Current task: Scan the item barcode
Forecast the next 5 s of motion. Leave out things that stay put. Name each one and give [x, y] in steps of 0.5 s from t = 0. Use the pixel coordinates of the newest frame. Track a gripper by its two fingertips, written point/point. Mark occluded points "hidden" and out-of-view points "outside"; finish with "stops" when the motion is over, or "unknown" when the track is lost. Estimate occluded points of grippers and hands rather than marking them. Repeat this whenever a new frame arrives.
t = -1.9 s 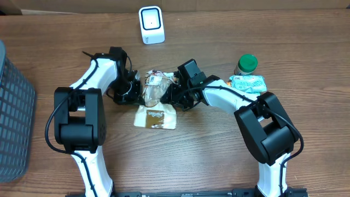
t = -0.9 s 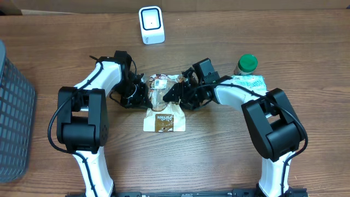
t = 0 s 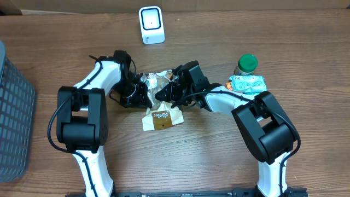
beige and brown snack pouch: [161, 100] [164, 98] [163, 87] [165, 82] [176, 56] [168, 8] [158, 14] [155, 19] [167, 15] [166, 19] hidden
robot's left gripper: [147, 107]/[147, 107] [123, 78]/[123, 78] [85, 45]/[87, 44] [44, 56]/[70, 44] [42, 52]/[69, 39] stops
robot's right gripper: [157, 98]/[160, 99] [165, 95]/[166, 96] [162, 82]/[163, 81] [167, 84]/[167, 83] [175, 57]/[177, 56] [170, 24]/[172, 22] [158, 12]/[160, 10] [157, 20]/[158, 19] [168, 14]/[169, 13] [168, 21]/[168, 19] [168, 23]/[169, 21]

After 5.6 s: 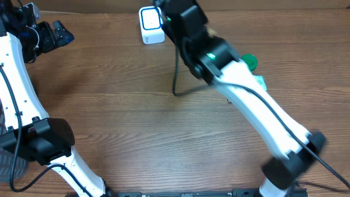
beige and brown snack pouch: hidden [230, 63] [255, 81] [246, 82] [246, 85] [246, 88] stops
robot's right gripper: [180, 12]/[182, 11] [226, 64]/[228, 64] [256, 77]/[258, 77] [252, 78]/[253, 80] [244, 83]/[254, 93] [258, 83]/[277, 97] [260, 109]/[289, 122] [259, 108]/[288, 121] [257, 105]/[285, 118] [254, 85]/[284, 94] [246, 92]/[276, 88]

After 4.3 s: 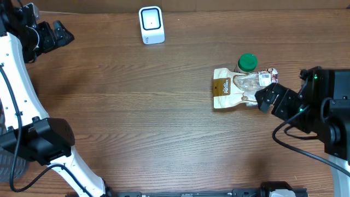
robot's left gripper: [43, 52]/[69, 39] [43, 52]/[69, 39] [42, 52]/[69, 39] [42, 52]/[69, 39] [42, 52]/[69, 39] [42, 52]/[69, 39] [42, 52]/[69, 39] [51, 46]/[79, 36] [94, 30]/[130, 33] [100, 35]/[138, 43] [102, 60]/[135, 70]
robot's right gripper: [257, 97]/[285, 111] [249, 85]/[279, 85] [238, 108]/[266, 99] [231, 117]/[257, 107] [228, 120]/[253, 110] stops

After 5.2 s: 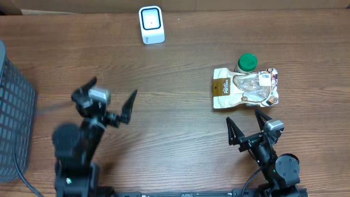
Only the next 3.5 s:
robot's left gripper: [98, 78]/[130, 88] [108, 105]/[137, 118] [111, 110]/[138, 124] stops
robot's right gripper: [228, 120]/[253, 110] [228, 120]/[253, 110] [228, 120]/[253, 110] [228, 120]/[253, 110] [228, 120]/[253, 111] [238, 115]/[264, 109] stops

